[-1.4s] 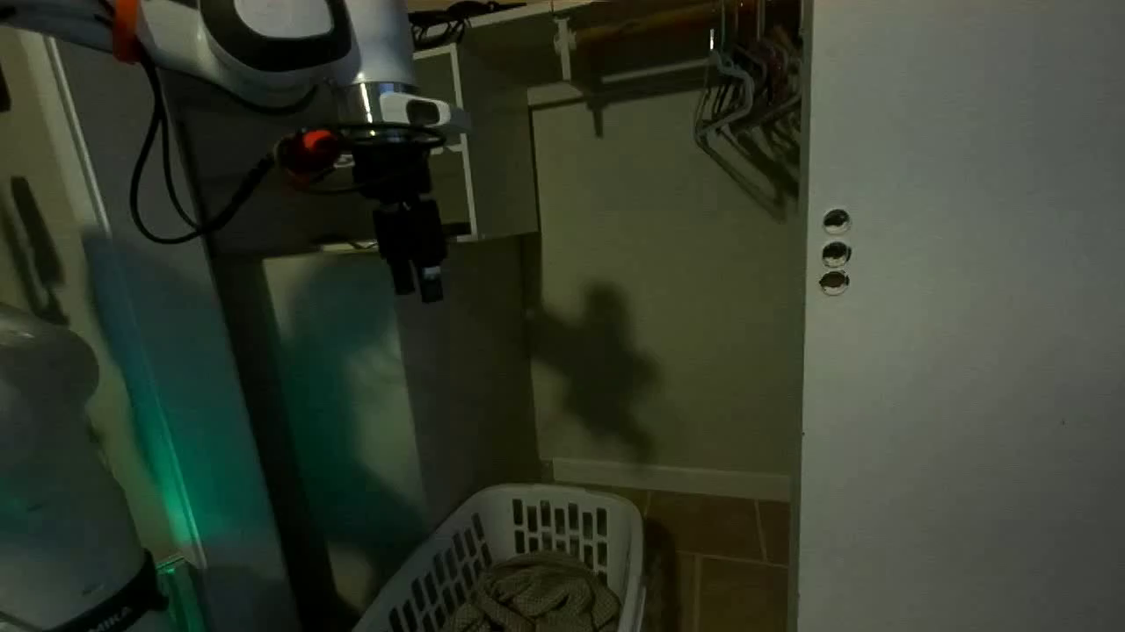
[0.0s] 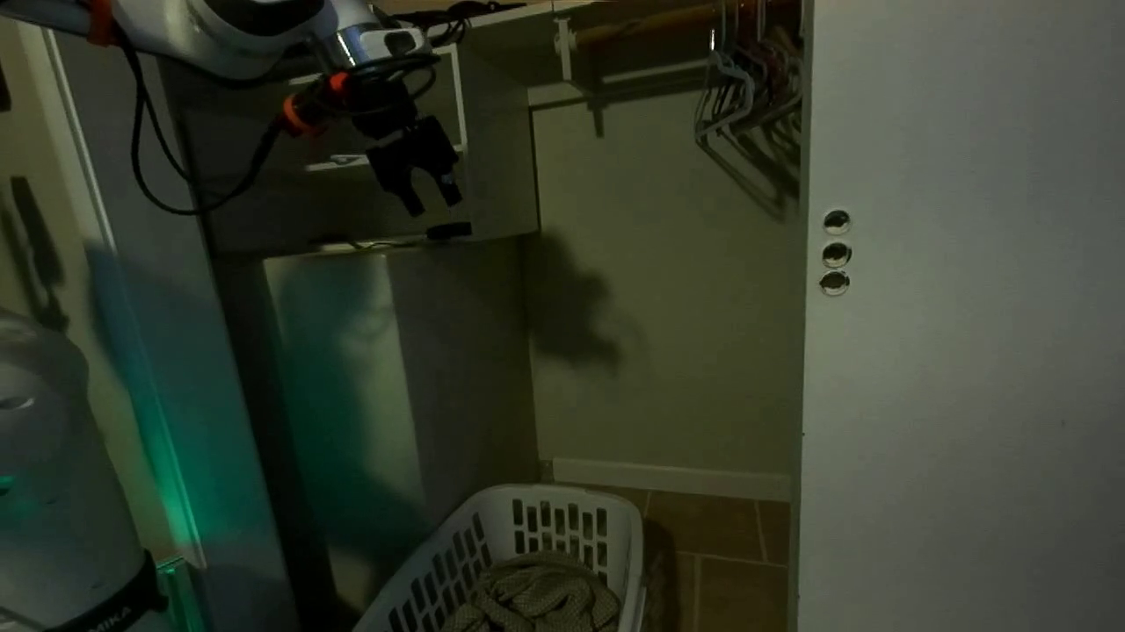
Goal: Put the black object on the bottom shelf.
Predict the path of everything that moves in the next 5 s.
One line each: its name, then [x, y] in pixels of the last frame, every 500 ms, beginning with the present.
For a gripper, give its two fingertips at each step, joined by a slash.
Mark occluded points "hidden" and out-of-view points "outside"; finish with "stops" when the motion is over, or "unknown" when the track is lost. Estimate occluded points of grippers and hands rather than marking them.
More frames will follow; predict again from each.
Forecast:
black two-finger gripper: [417, 214]/[453, 202] [420, 187]/[455, 174] [423, 159]/[456, 147] [416, 134]/[448, 121] [389, 115]/[423, 101] [371, 103]/[409, 91] [372, 108]/[419, 101] [384, 113]/[430, 108] [397, 125]/[441, 119] stops

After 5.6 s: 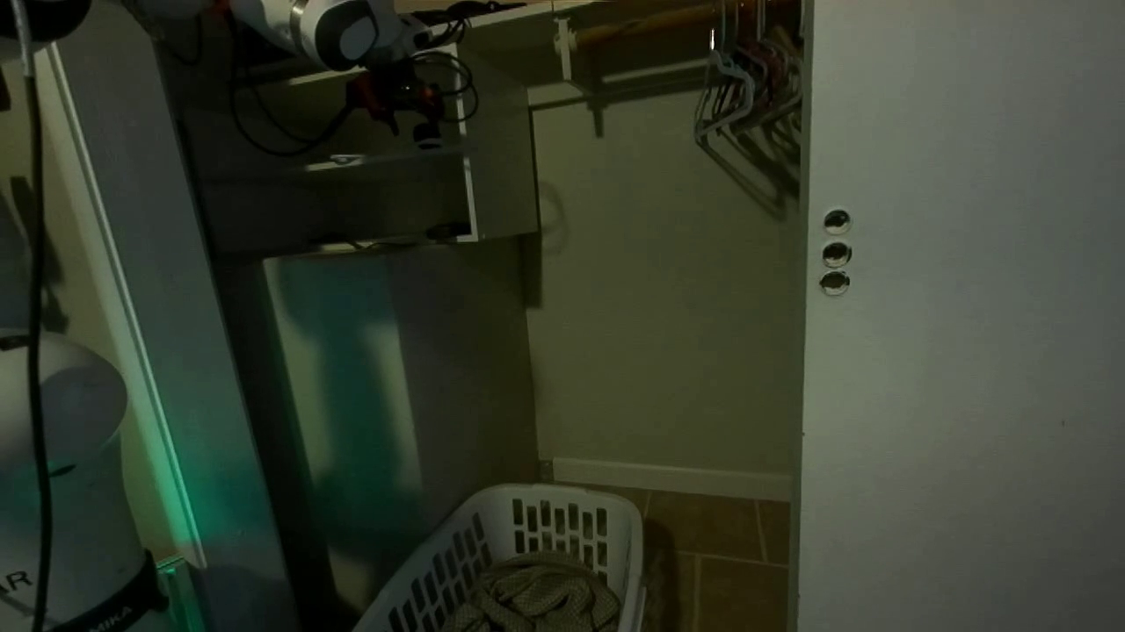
small round black object: [427, 135] [427, 135] [427, 135] [427, 135] [427, 135] [427, 135] [427, 135] [424, 112] [405, 99] [384, 123] [371, 155]
black two-finger gripper: [396, 135]/[438, 132] [410, 141]/[431, 135] [413, 142]/[431, 137] [398, 141]/[441, 135] [401, 145]/[444, 138] [408, 144]/[442, 138] [415, 143]/[439, 137] [415, 117]/[436, 112] [395, 104]/[417, 97] [373, 127]/[396, 121] [360, 159]/[383, 154]

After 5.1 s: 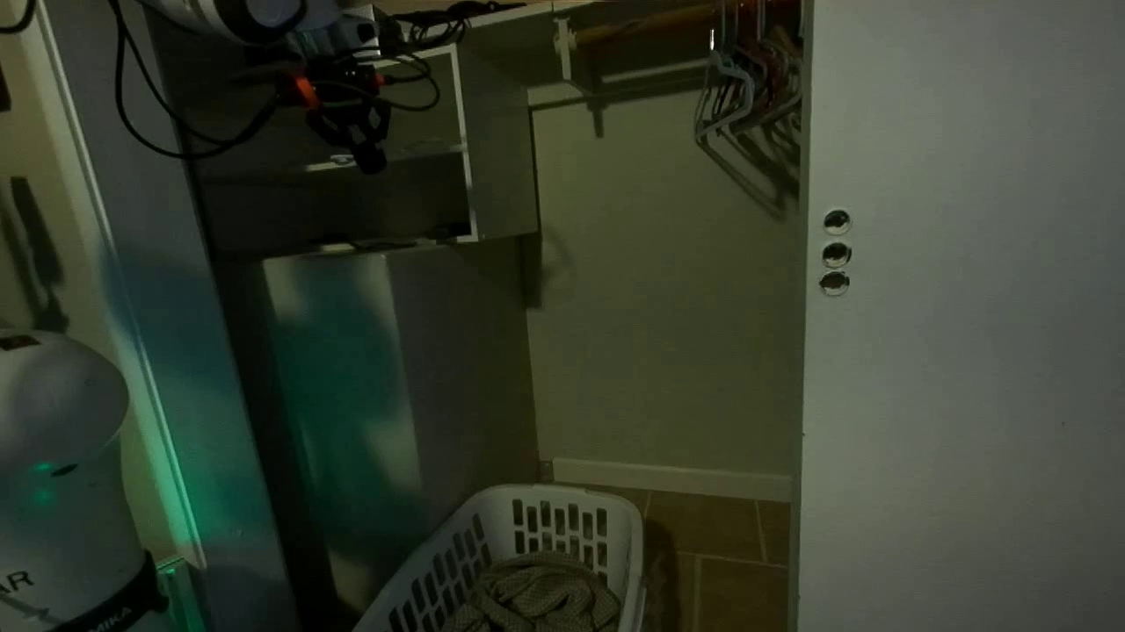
small round black object: [369, 160] [371, 164] [377, 178] [390, 192] [404, 205] [415, 216] [419, 221] stops
black two-finger gripper: [359, 163]/[381, 158] [360, 168]/[383, 162] [367, 182]/[390, 176] [379, 196]/[402, 191] [393, 210]/[416, 205] [404, 221]/[427, 216] [407, 225]/[431, 220] [411, 230]/[436, 224] [390, 221]/[439, 215] [365, 210]/[414, 206] [346, 202]/[397, 198]

